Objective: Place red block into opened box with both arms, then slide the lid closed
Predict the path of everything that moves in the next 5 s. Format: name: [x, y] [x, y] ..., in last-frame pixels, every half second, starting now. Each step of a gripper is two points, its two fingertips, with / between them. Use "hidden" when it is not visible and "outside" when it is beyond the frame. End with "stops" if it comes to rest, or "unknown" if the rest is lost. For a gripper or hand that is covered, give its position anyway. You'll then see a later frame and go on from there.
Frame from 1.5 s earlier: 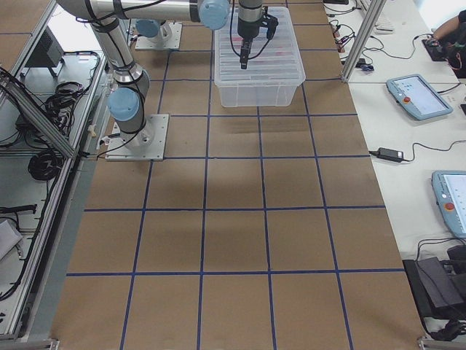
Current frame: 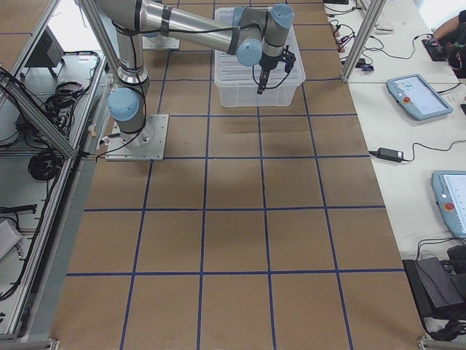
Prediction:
clear plastic box lid: [257, 44] [257, 48] [258, 52] [258, 56] [258, 61] [258, 64] [258, 68] [258, 72] stops
robot's left gripper: outside outside outside outside outside outside outside [252, 6]/[251, 12] [251, 13]/[249, 19] [250, 17]/[249, 21] [257, 5]/[256, 7]
robot's right gripper: [262, 79]/[259, 93] [262, 82]/[260, 95] [263, 88]/[261, 101] [264, 98]/[263, 111] [264, 103]/[264, 117] [264, 105]/[265, 119] [264, 111]/[266, 127] [264, 117]/[266, 133] stops

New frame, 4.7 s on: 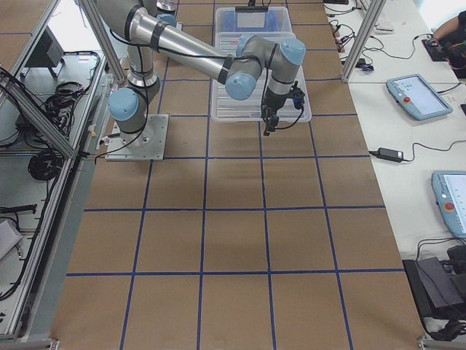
robot's left gripper: [251, 17]/[250, 19] outside outside [256, 9]/[256, 12] [255, 25]/[256, 28] [252, 36]/[253, 39] [253, 39]/[254, 42] [256, 33]/[256, 41] [256, 22]/[257, 31] outside/[255, 4] outside
robot's right gripper: [263, 119]/[266, 135] [266, 116]/[269, 132] [270, 103]/[272, 119] [270, 99]/[273, 115] [271, 98]/[274, 115] [271, 98]/[274, 115] [271, 99]/[273, 115] [269, 101]/[272, 118] [269, 102]/[271, 118] [267, 111]/[268, 127] [264, 123]/[264, 140]

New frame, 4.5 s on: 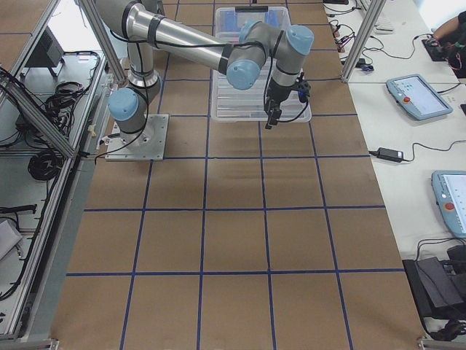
clear plastic box lid: [258, 75] [258, 75] [258, 75] [258, 74] [258, 71] [258, 64] [258, 55] [257, 51] [257, 48] stops
robot's left gripper: outside/[255, 2] outside outside outside stops
robot's right gripper: [266, 112]/[268, 128] [264, 124]/[264, 141] [261, 125]/[261, 142] [259, 125]/[258, 142] [259, 121]/[259, 138] [260, 112]/[260, 128] [260, 101]/[260, 115] [259, 91]/[259, 105] [258, 87]/[258, 101] [259, 86]/[259, 100] [264, 76]/[264, 90]

